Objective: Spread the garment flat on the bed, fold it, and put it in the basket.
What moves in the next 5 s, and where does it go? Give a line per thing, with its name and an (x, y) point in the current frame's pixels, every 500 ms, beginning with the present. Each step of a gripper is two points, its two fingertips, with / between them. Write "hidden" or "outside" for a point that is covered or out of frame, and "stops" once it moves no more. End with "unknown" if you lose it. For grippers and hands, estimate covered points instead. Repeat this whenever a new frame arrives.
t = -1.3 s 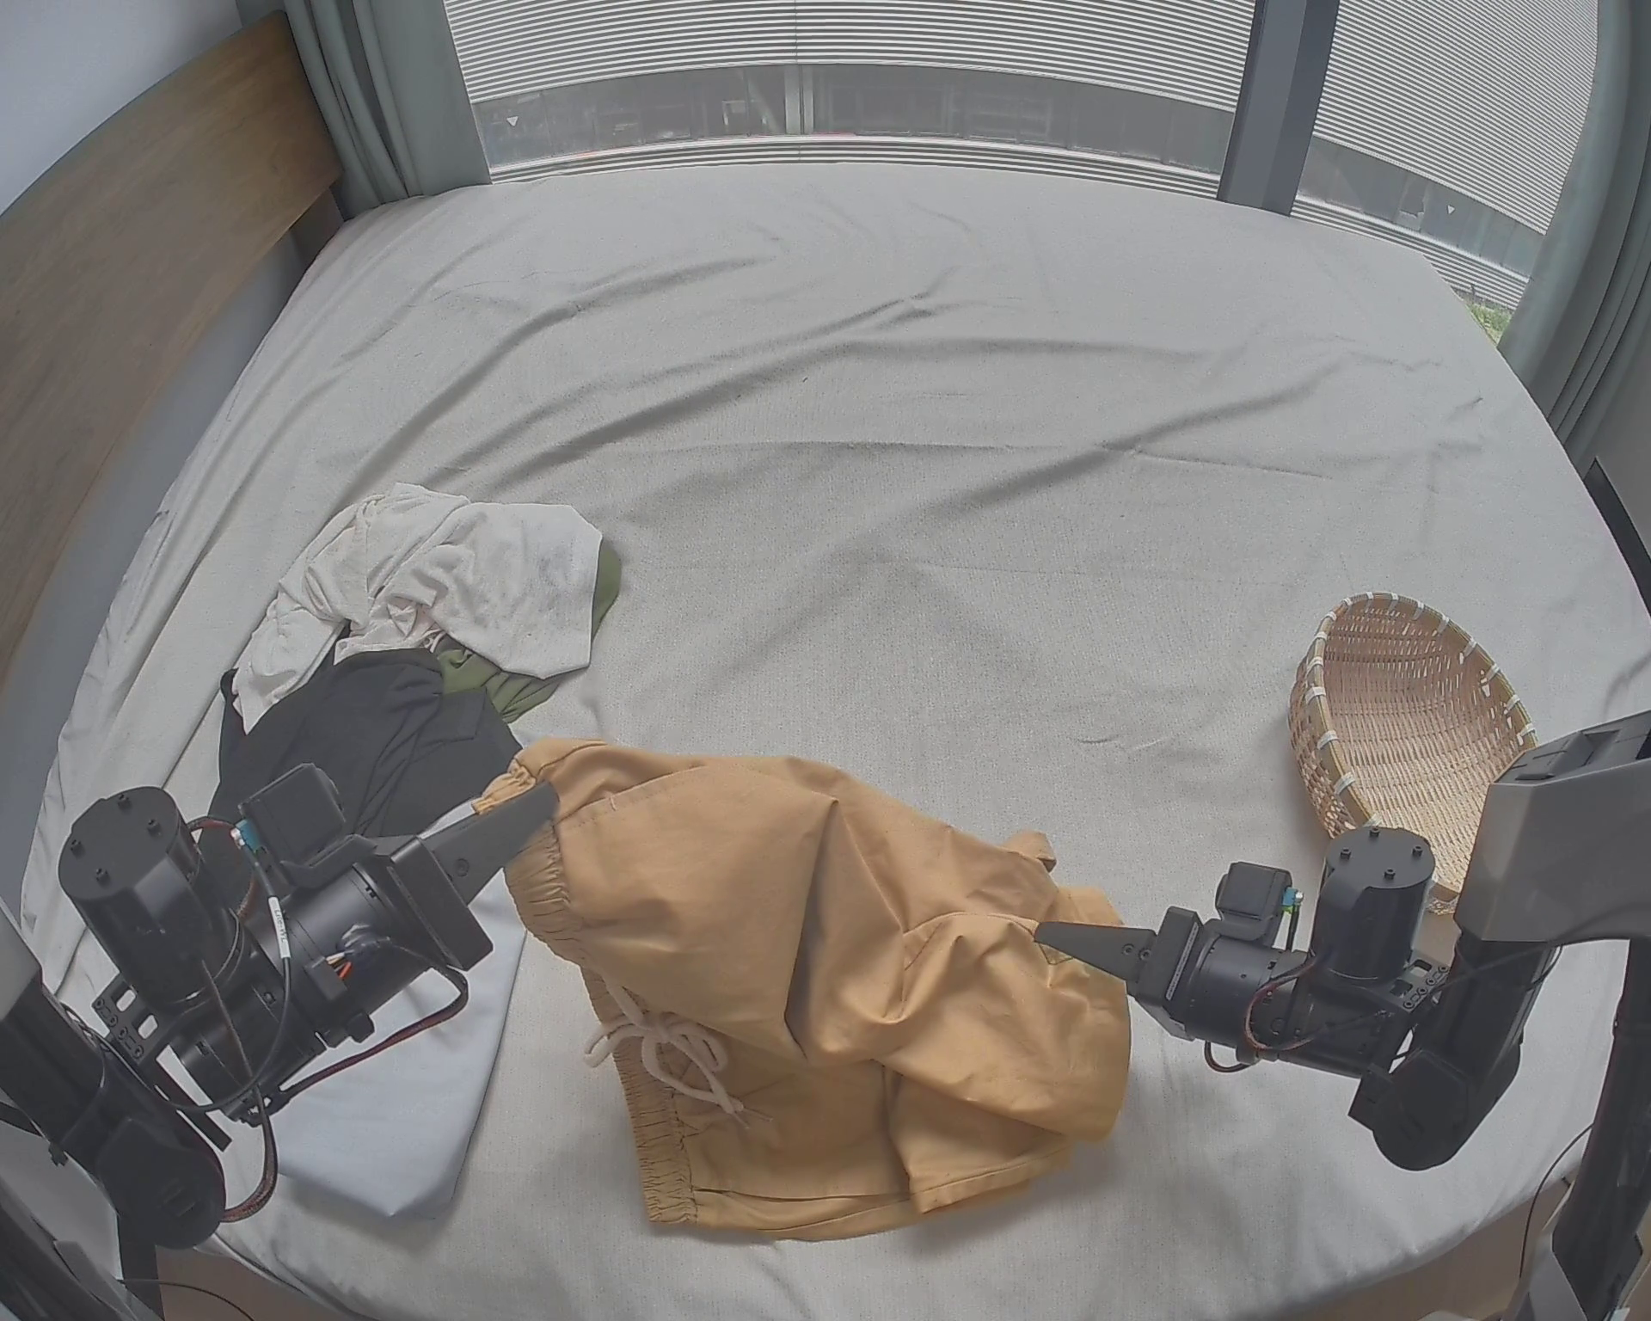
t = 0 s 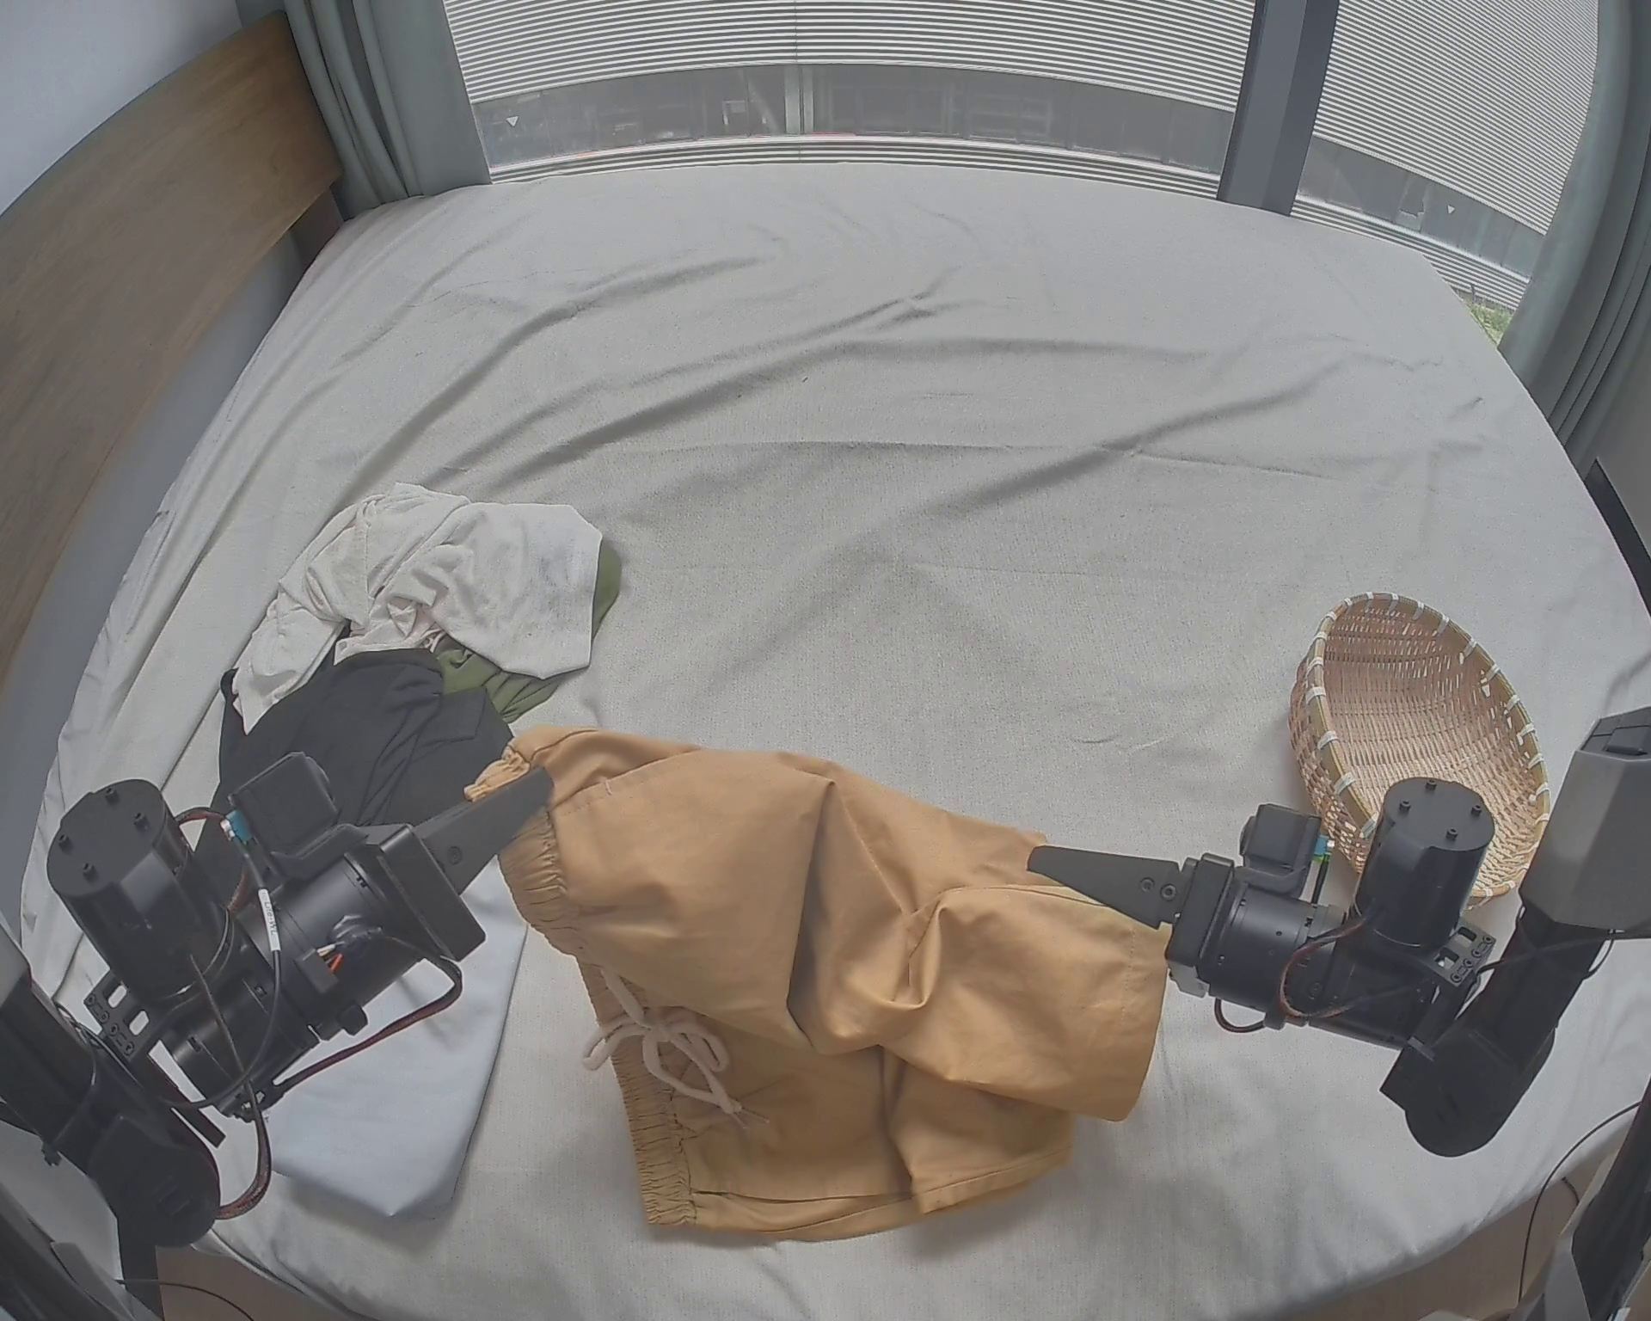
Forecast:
tan drawstring shorts: (815, 983) (827, 959) (839, 935) (851, 911) (859, 900) (867, 885) (875, 851) (882, 815) (887, 802) (887, 805) (890, 781)
robot's left gripper: (535, 776)/(540, 775) (535, 778)/(540, 777) (544, 771)/(549, 770) (560, 687)/(564, 686) (561, 706)/(565, 706) (528, 709)/(533, 711) (498, 652)/(503, 654) (463, 624)/(468, 626) (446, 617)/(450, 618) (439, 611)/(443, 612) (437, 604)/(441, 604)
robot's right gripper: (1035, 850)/(1074, 897) (1037, 841)/(1064, 874) (1075, 825)/(1076, 827) (1157, 732)/(1158, 734) (1195, 706)/(1195, 707) (1262, 649)/(1263, 650) (1320, 594)/(1321, 595) (1361, 579)/(1362, 581) (1378, 565)/(1378, 566) (1389, 561)/(1389, 563) (1396, 561)/(1397, 563)

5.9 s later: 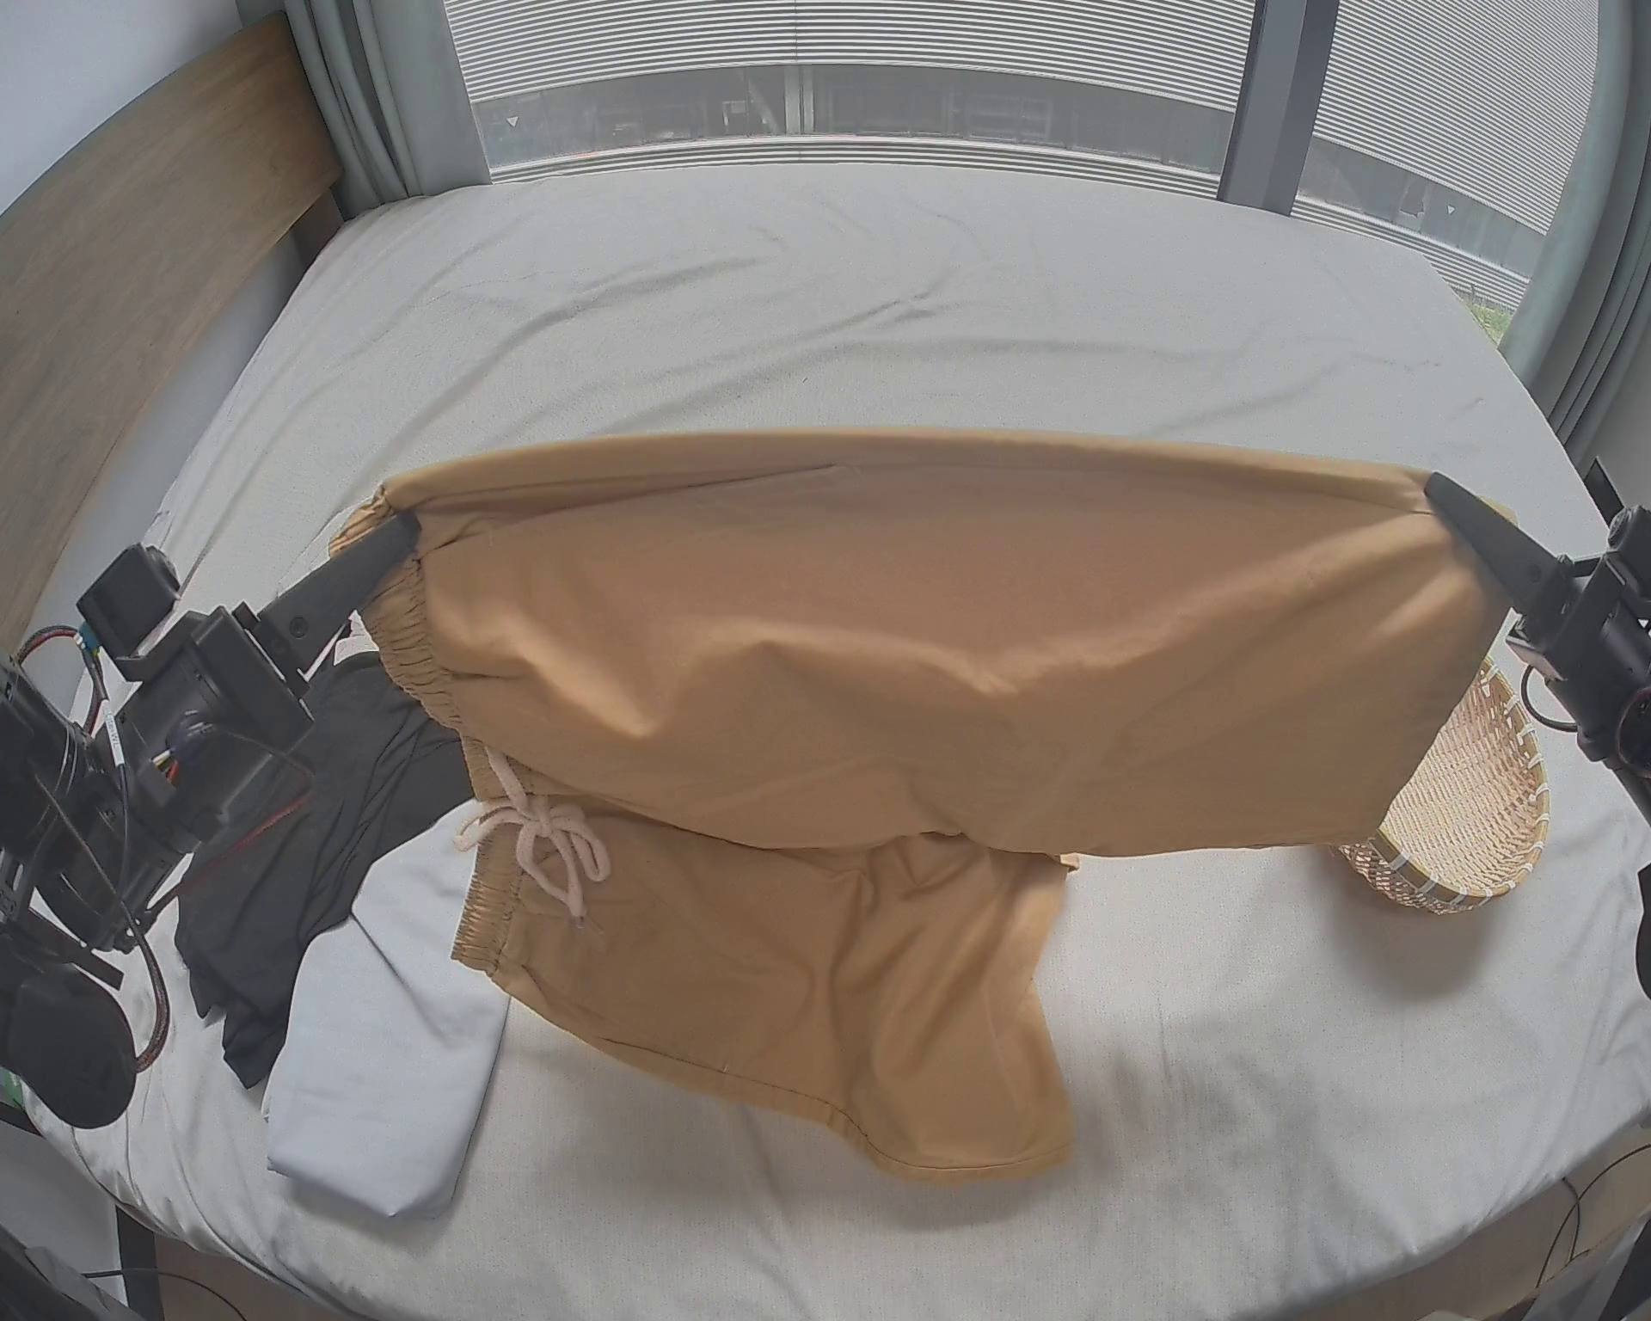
tan drawstring shorts: (895, 738) (895, 735) (883, 719) (876, 721) (875, 731) (872, 743) (870, 756) (867, 770) (865, 785) (862, 799) (862, 802)
robot's left gripper: (394, 517)/(397, 515) (390, 521)/(393, 520) (391, 493)/(393, 491) (439, 474)/(442, 472) (496, 471)/(500, 469) (540, 462)/(543, 460) (559, 474)/(562, 472) (550, 502)/(606, 445) (518, 544)/(576, 482) (458, 622)/(521, 590) (448, 684)/(525, 684)
robot's right gripper: (1445, 470)/(1444, 471) (1453, 463)/(1452, 464) (1419, 433)/(1419, 434) (1353, 428)/(1354, 430) (1297, 431)/(1297, 432) (1255, 434)/(1256, 436) (1232, 442)/(1233, 443) (1214, 428)/(1243, 458) (1187, 465)/(1216, 492) (1168, 611)/(1205, 616) (1141, 739)/(1190, 720)

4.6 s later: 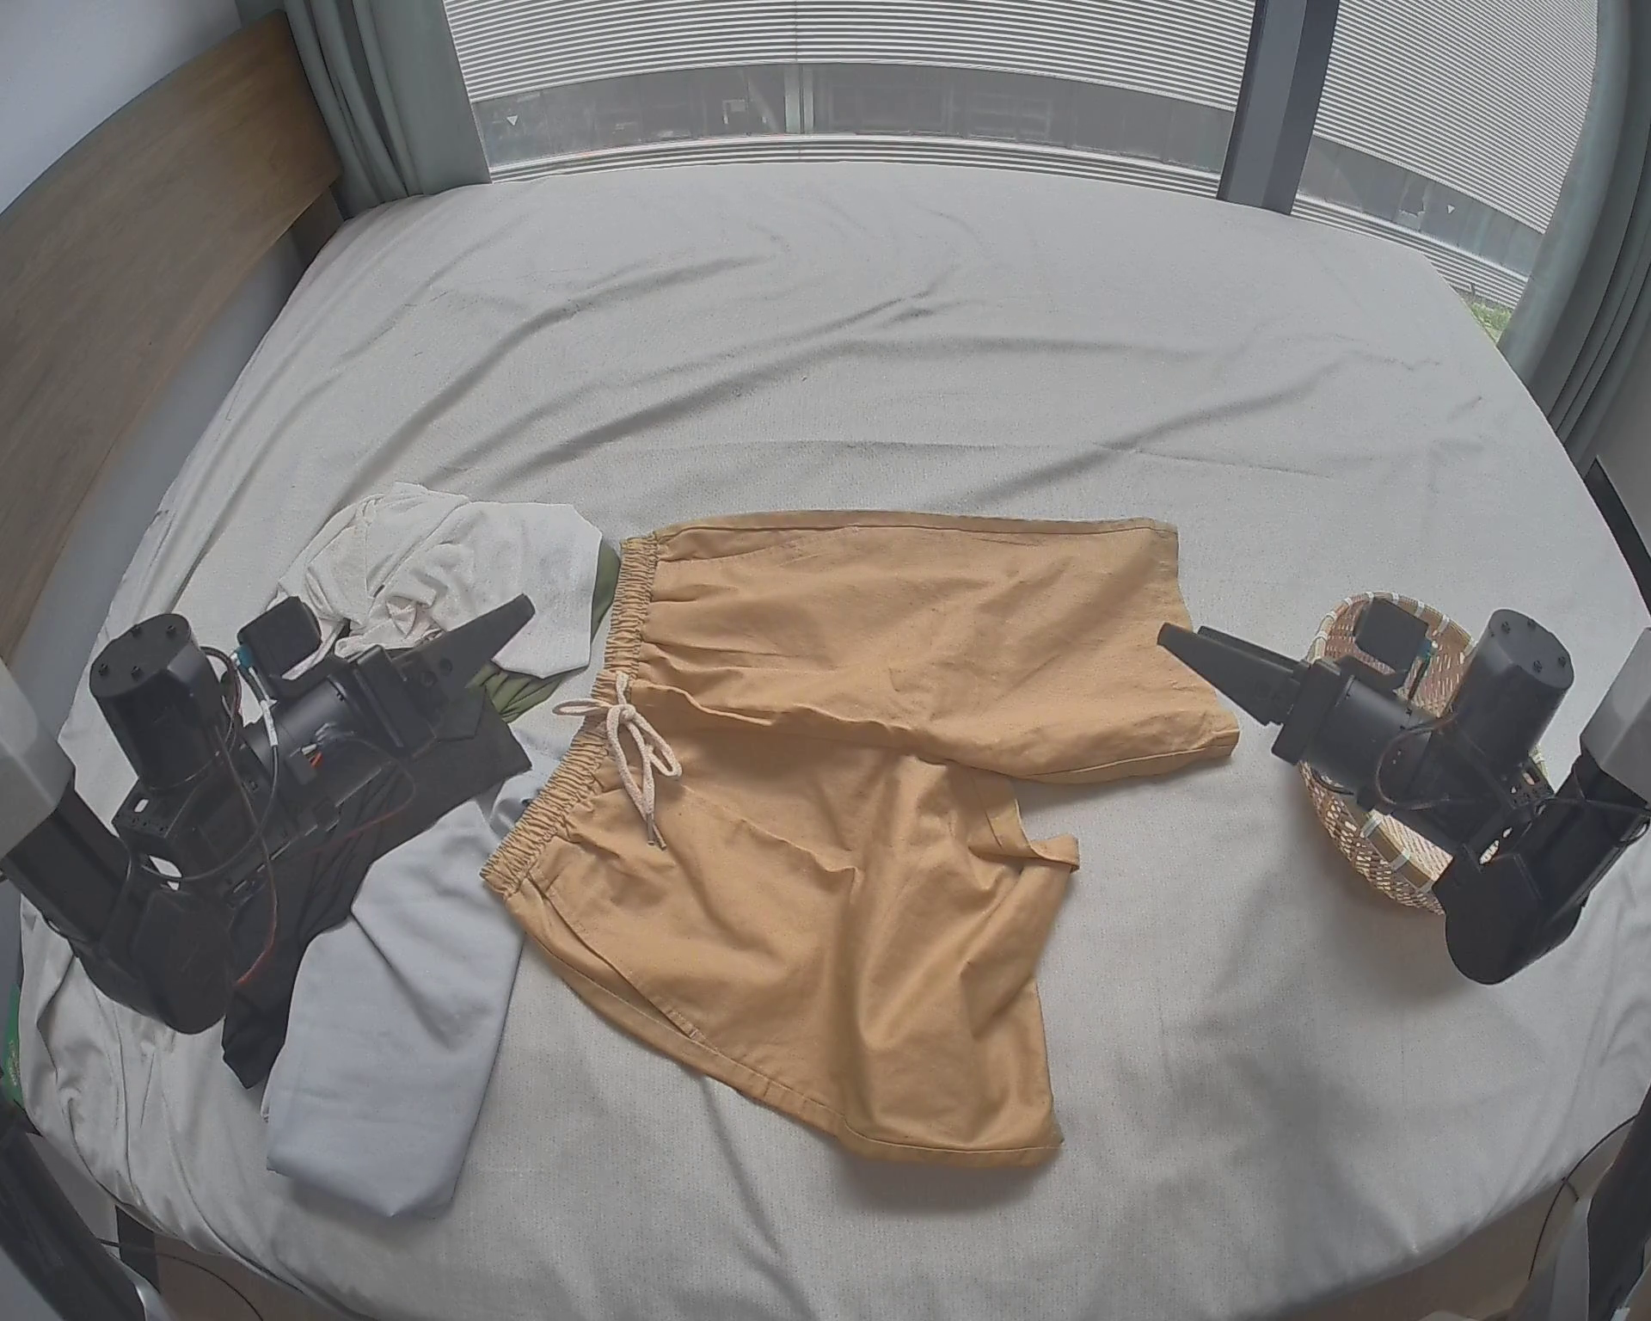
robot's left gripper: (454, 641)/(520, 616) (450, 690)/(530, 695) (479, 734)/(561, 747) (491, 743)/(572, 758) (495, 743)/(576, 758) stops
robot's right gripper: (1168, 632)/(1206, 632) (1133, 760)/(1184, 738) (1086, 840)/(1143, 810) (1059, 880)/(1123, 841) (1046, 873)/(1097, 843) (1066, 870)/(1069, 868) (1092, 865)/(1096, 863) (1098, 840)/(1101, 838) (1074, 851)/(1096, 838) (1099, 870)/(1164, 816) (1084, 911)/(1146, 838)

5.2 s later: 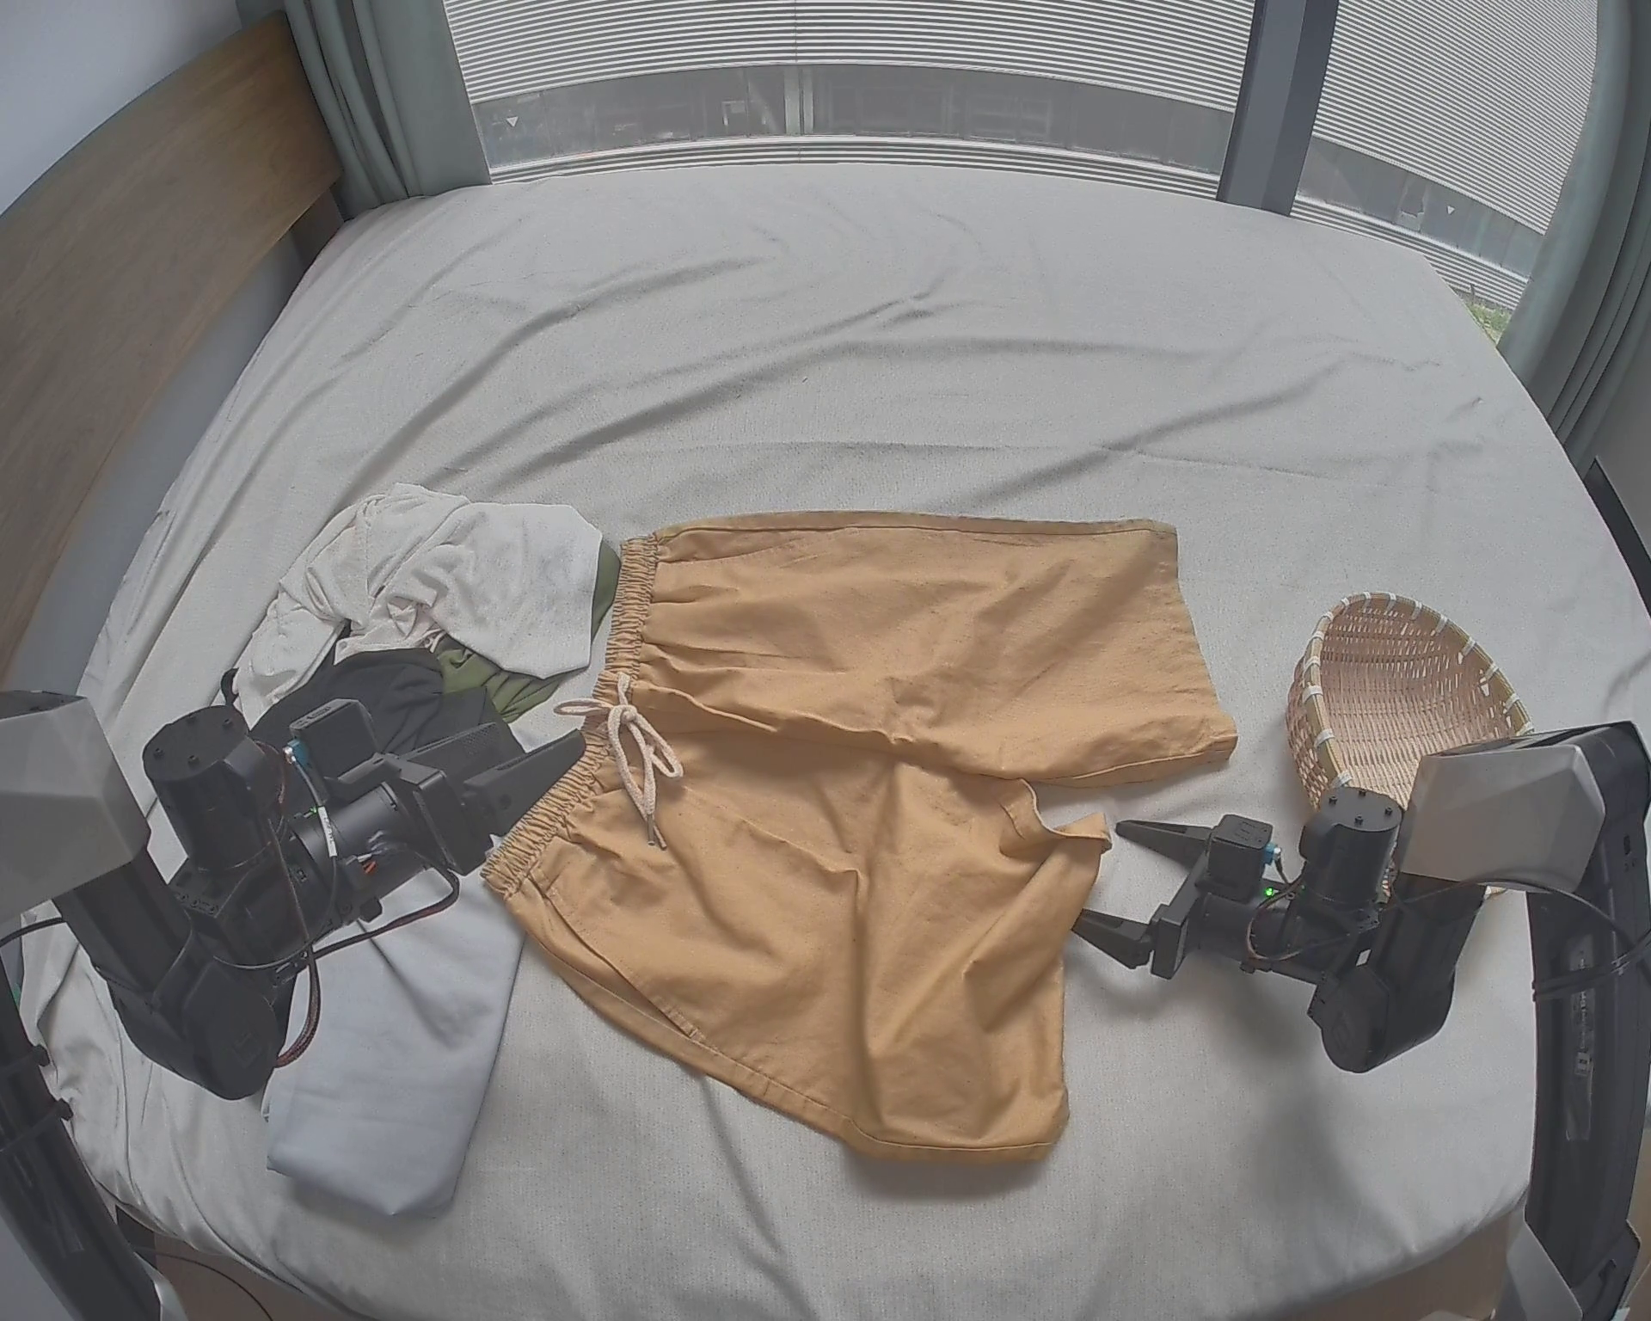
robot's right gripper: (1050, 908)/(1113, 832) (1031, 908)/(1092, 834) (1039, 910)/(1100, 837) (1065, 892)/(1098, 854) (1084, 873)/(1086, 871) (1051, 898)/(1109, 829) (1045, 880)/(1092, 824) (1062, 864)/(1066, 859) (1138, 891)/(1141, 887) (1179, 867)/(1182, 863) (1183, 866)/(1188, 861)

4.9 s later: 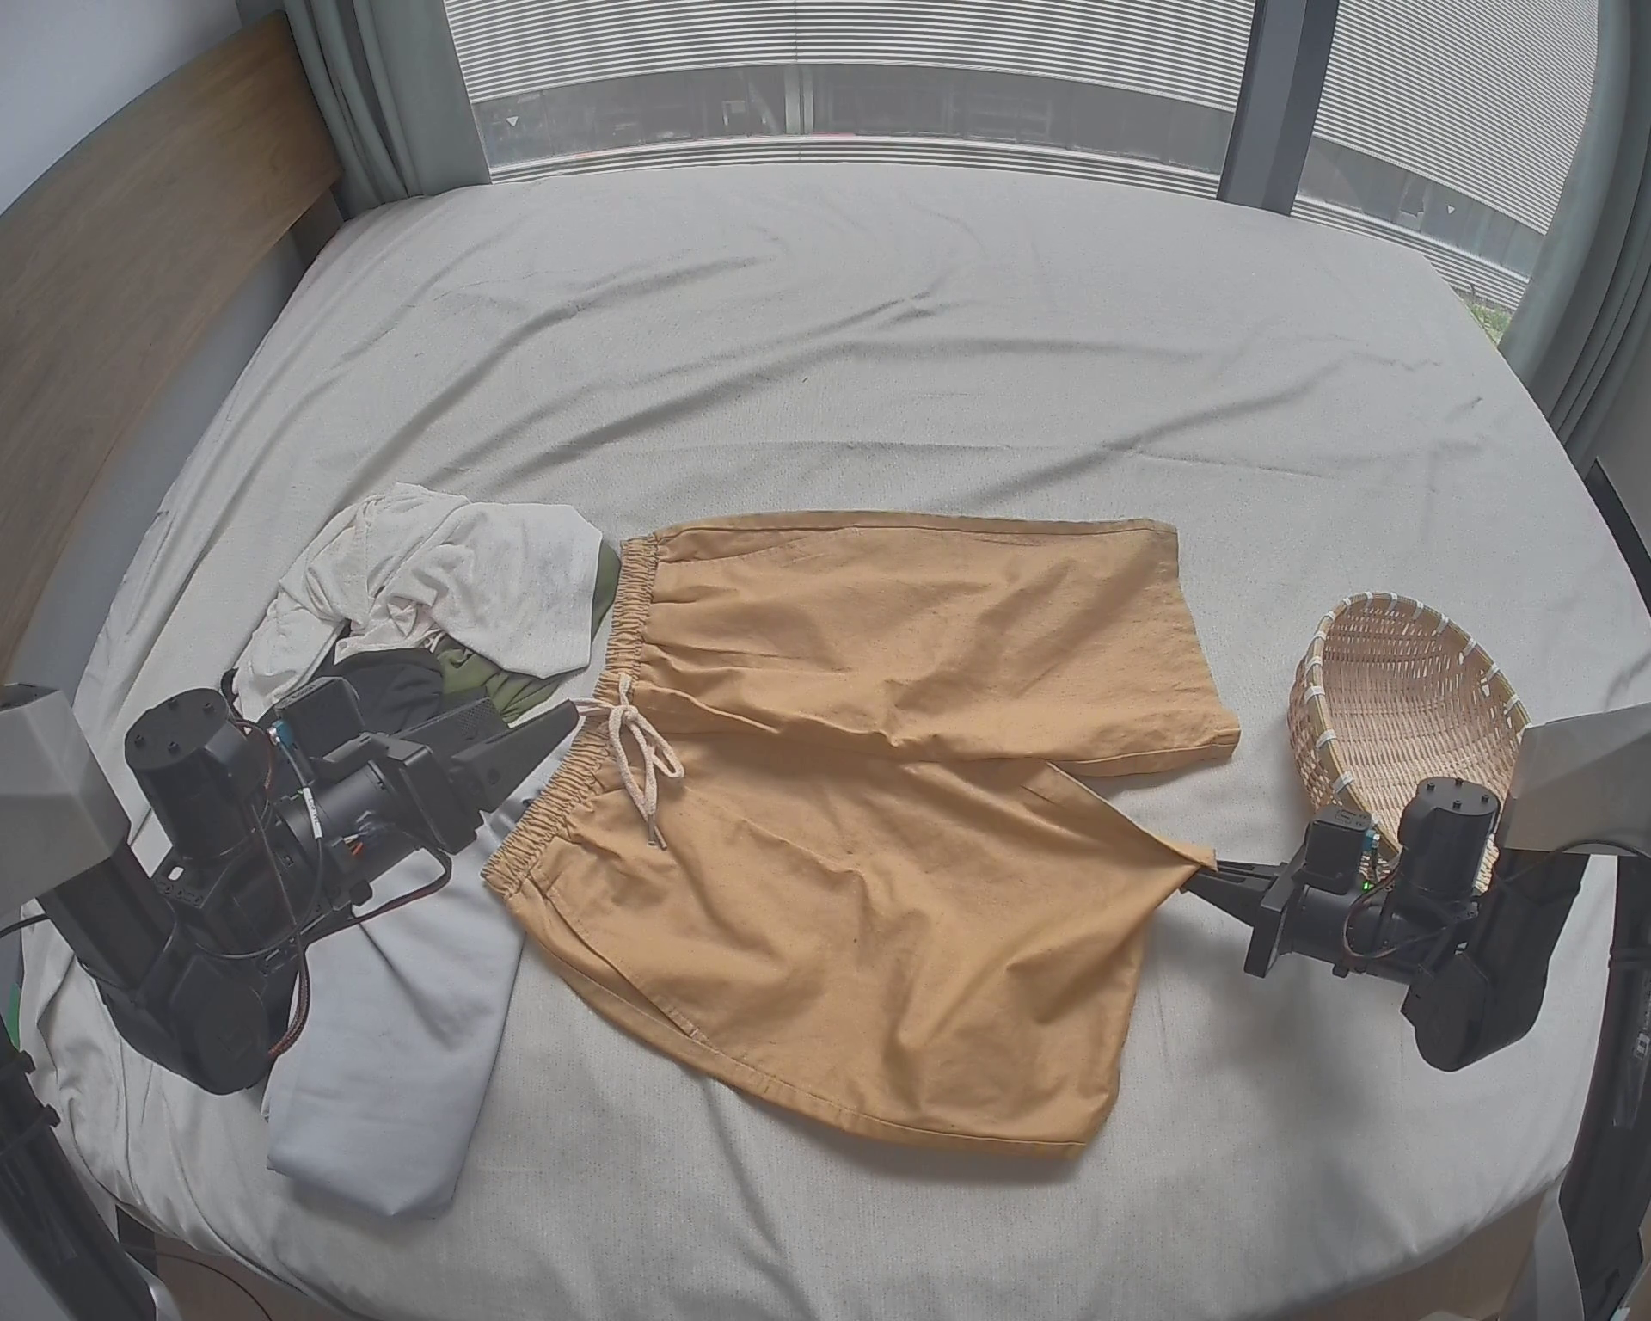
robot's right gripper: (1180, 865)/(1184, 861) (1159, 878)/(1218, 821) (1164, 893)/(1222, 840) (1174, 897)/(1231, 843) (1201, 877)/(1205, 874) (1224, 833)/(1227, 832) (1228, 804)/(1230, 803) (1222, 794)/(1224, 793) (1196, 800)/(1228, 790) (1173, 794)/(1228, 768) (1170, 957)/(1228, 923)

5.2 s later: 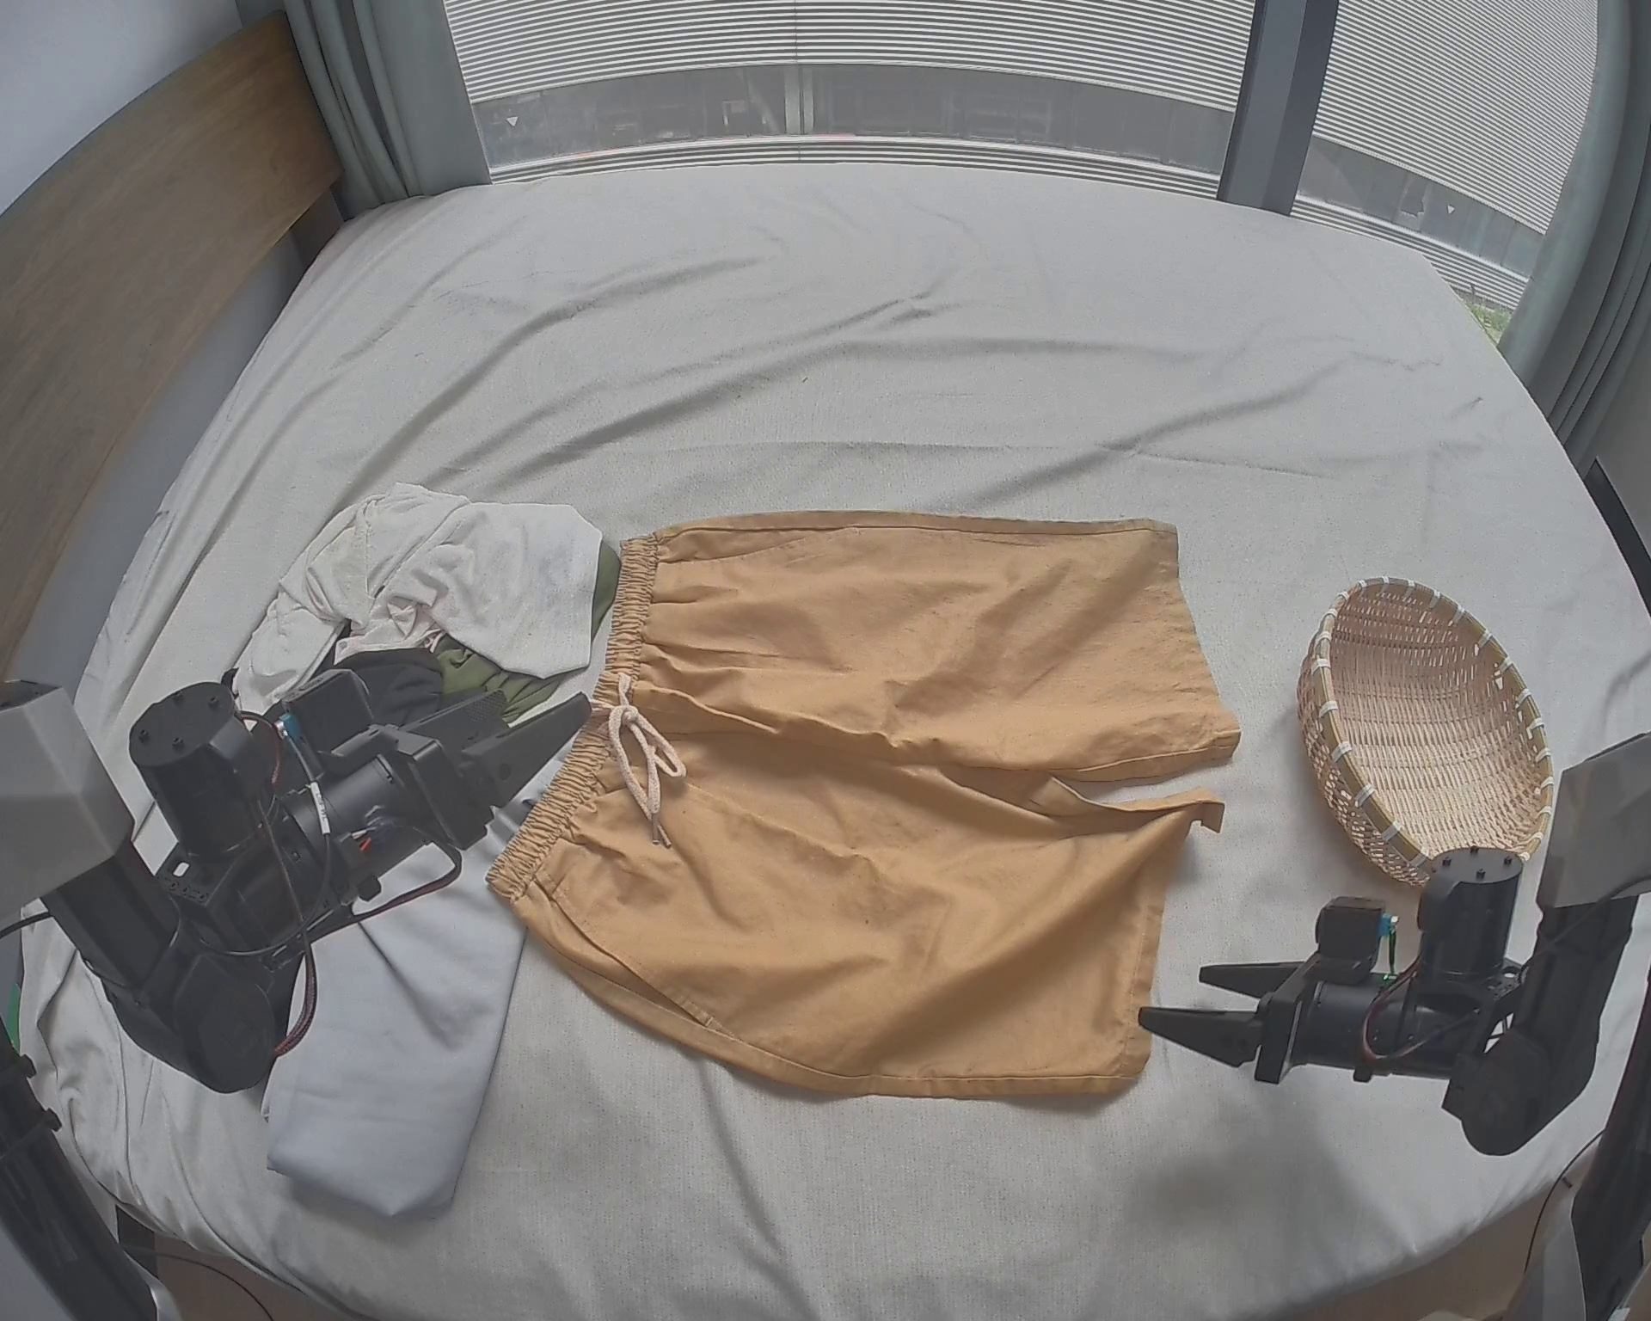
robot's left gripper: (501, 696)/(580, 705) (503, 700)/(582, 709) (501, 698)/(580, 707) (483, 801)/(562, 808) (479, 917)/(558, 920) (492, 986)/(572, 984) (514, 956)/(595, 951) (542, 913)/(622, 900) stops
robot's right gripper: (1140, 1017)/(1201, 975) (1099, 1082)/(1165, 1037) (1115, 1073)/(1132, 1062) (1168, 1048)/(1172, 1046) (1240, 1037)/(1243, 1036) (1229, 1040)/(1232, 1038) (1225, 1043)/(1228, 1041) (1228, 1040)/(1232, 1038) (1212, 1055)/(1237, 1041) (1162, 1091)/(1224, 1060) (1176, 1058)/(1193, 1051)

